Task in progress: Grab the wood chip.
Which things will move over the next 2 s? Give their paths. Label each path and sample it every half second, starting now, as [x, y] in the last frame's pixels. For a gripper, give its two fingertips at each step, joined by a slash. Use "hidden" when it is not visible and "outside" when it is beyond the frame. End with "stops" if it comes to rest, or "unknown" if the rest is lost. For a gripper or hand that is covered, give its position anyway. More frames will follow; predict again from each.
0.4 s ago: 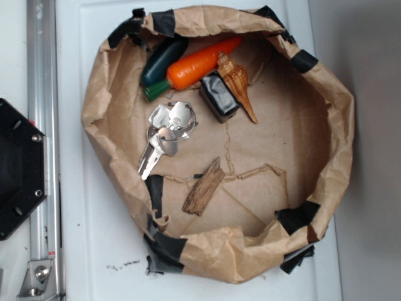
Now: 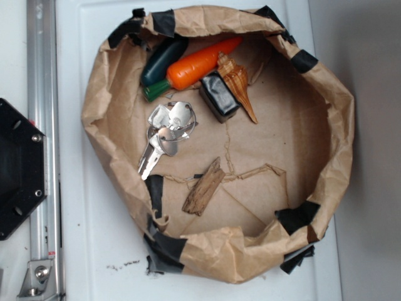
robot's right gripper: [3, 98]/[4, 194] [143, 135]/[171, 204] [180, 163]/[226, 204] [193, 153]/[232, 192] [209, 167]/[237, 201]

